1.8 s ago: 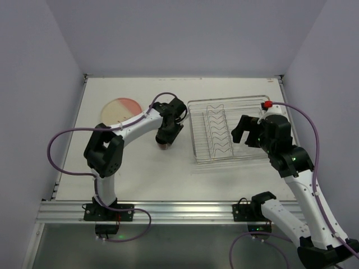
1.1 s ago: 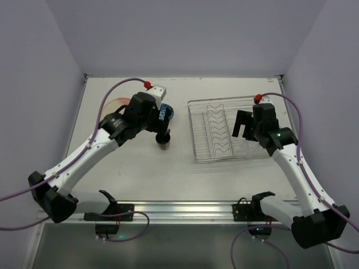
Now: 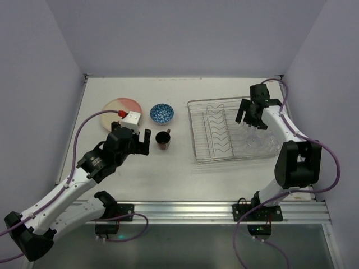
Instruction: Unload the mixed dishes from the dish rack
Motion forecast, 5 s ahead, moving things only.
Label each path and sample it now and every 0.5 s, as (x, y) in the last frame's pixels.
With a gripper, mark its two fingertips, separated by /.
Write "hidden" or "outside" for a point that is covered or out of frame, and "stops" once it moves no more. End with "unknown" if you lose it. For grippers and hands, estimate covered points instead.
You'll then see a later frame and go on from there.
clear drinking glass: (247, 131) (247, 131) (242, 130) (225, 121) (206, 116) (195, 127) (194, 126) (179, 121) (149, 118) (138, 135) (137, 144)
robot's left gripper: (128, 136)/(149, 141) (129, 136)/(150, 141) (129, 136)/(150, 141) (131, 136)/(151, 141) (171, 125)/(181, 135) (183, 121)/(186, 131) (189, 128)/(189, 128) (186, 125)/(186, 125) (151, 120)/(151, 120) (143, 138)/(143, 138) (146, 143)/(146, 143)
robot's right gripper: (240, 122)/(257, 127) (241, 125)/(255, 129) (240, 125)/(253, 129) (240, 110)/(254, 114) (209, 117)/(214, 114) (200, 127)/(200, 121) (198, 128)/(196, 120) (196, 123)/(200, 116) (209, 120)/(224, 121) (216, 125)/(233, 126) (220, 130)/(238, 130)

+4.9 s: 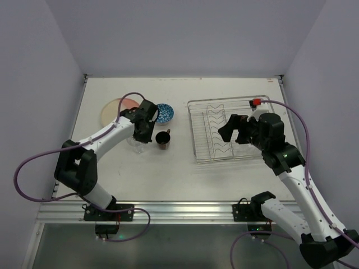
clear drinking glass: (252, 143) (252, 143) (252, 143) (252, 143) (252, 143) (251, 144) (251, 144) (250, 139) (242, 122) (205, 127) (195, 127)
robot's left gripper: (146, 143)/(146, 143) (145, 146)/(149, 147) (133, 128)/(153, 132) (108, 127)/(131, 126) (116, 134)/(137, 134) (120, 134)/(141, 136) (121, 134)/(142, 136) (121, 134)/(142, 136) (143, 128)/(160, 132) (186, 125)/(188, 138) (194, 136)/(194, 137)
robot's right gripper: (220, 130)/(238, 130) (221, 132)/(239, 132) (226, 130)/(245, 131) (245, 134)/(265, 141) (245, 138)/(264, 145) (242, 138)/(260, 145) (243, 141)/(257, 147) (245, 137)/(259, 143) (237, 116)/(251, 122) (205, 128)/(208, 123) (197, 129)/(198, 124)

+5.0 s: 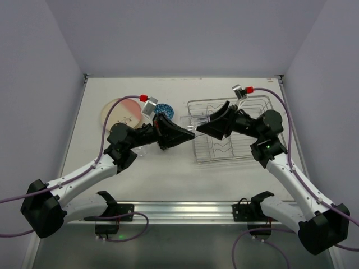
clear drinking glass: (195, 127) (178, 121) (162, 138) hidden (163, 166) stops
robot's left gripper: (194, 136)/(194, 136) (189, 128)/(189, 128) (163, 143)/(164, 143) (165, 165)/(165, 165) (167, 175)/(167, 175) (166, 169)/(173, 177) (161, 139)/(178, 152) (128, 140)/(149, 146) (131, 141)/(151, 147) (134, 141)/(154, 148) (134, 142)/(154, 149)
robot's right gripper: (198, 129)/(198, 123) (202, 118)/(212, 117) (219, 121)/(236, 125) (223, 124)/(242, 127) (226, 126)/(245, 129) (226, 127)/(245, 130) (241, 121)/(260, 129) (258, 114)/(277, 123) (261, 120)/(278, 128) (259, 123)/(274, 131) (257, 122)/(270, 129)

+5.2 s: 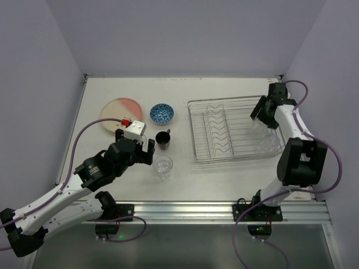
clear drinking glass: (260, 127) (231, 109) (199, 125) (193, 129) (189, 129) (159, 131) hidden (137, 168) stops
robot's left gripper: (133, 142)/(154, 149) (148, 138)/(166, 144) (184, 127)/(192, 139) (194, 135)/(195, 137) (192, 137)/(192, 137) (156, 138)/(156, 138) (142, 156)/(142, 156) (146, 171)/(146, 171) (147, 173)/(148, 173) (146, 170)/(149, 171) (146, 165)/(149, 166)
robot's right gripper: (255, 118)/(267, 126) (227, 103)/(236, 106) (201, 127)/(200, 123) (199, 133)/(195, 126) (203, 133)/(201, 124) (215, 122)/(227, 119) (217, 128)/(231, 126) (217, 130)/(230, 128) stops

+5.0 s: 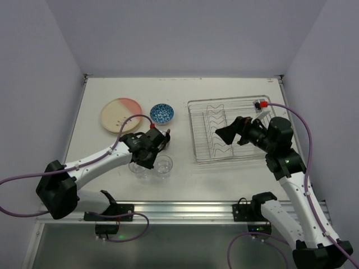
clear drinking glass: hidden hidden (269, 143) (269, 143) (269, 143) (266, 143) (260, 140) (241, 125) (204, 126) (196, 130) (185, 126)
robot's left gripper: (146, 165)/(149, 166) (141, 153)/(157, 159) (122, 136)/(144, 138) (110, 135)/(133, 135) (112, 136)/(134, 136) (113, 135)/(135, 136) (114, 135)/(136, 136) (138, 132)/(158, 138) (181, 129)/(188, 142) (189, 135)/(189, 139) (190, 137)/(190, 137)
robot's right gripper: (217, 131)/(231, 128) (219, 130)/(234, 129) (241, 120)/(260, 127) (265, 128)/(283, 140) (265, 131)/(282, 142) (261, 136)/(275, 145) (260, 134)/(272, 142) (237, 116)/(248, 122) (207, 126)/(207, 123) (201, 130)/(199, 124) (200, 132)/(198, 123)

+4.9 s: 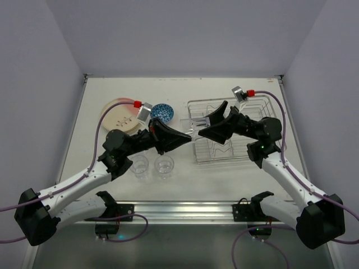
clear drinking glass: (195, 129) (156, 116) hidden (113, 150) (115, 156) stops
robot's left gripper: (190, 137)/(190, 137) (160, 121)/(160, 121) (117, 133)/(117, 133) (122, 150)/(122, 150) (125, 155)/(125, 155) (124, 156)/(125, 156) (117, 156)/(129, 155) (100, 137)/(122, 134) (76, 129)/(101, 124) (64, 145)/(90, 139) (64, 147)/(90, 141)
robot's right gripper: (200, 133)/(196, 124) (214, 114)/(224, 115) (216, 123)/(229, 124) (216, 125)/(229, 125) (217, 127)/(230, 126) (216, 127)/(230, 126) (218, 127)/(232, 126) (225, 125)/(242, 126) (256, 128)/(279, 131) (273, 154)/(297, 155) (272, 155)/(296, 157)

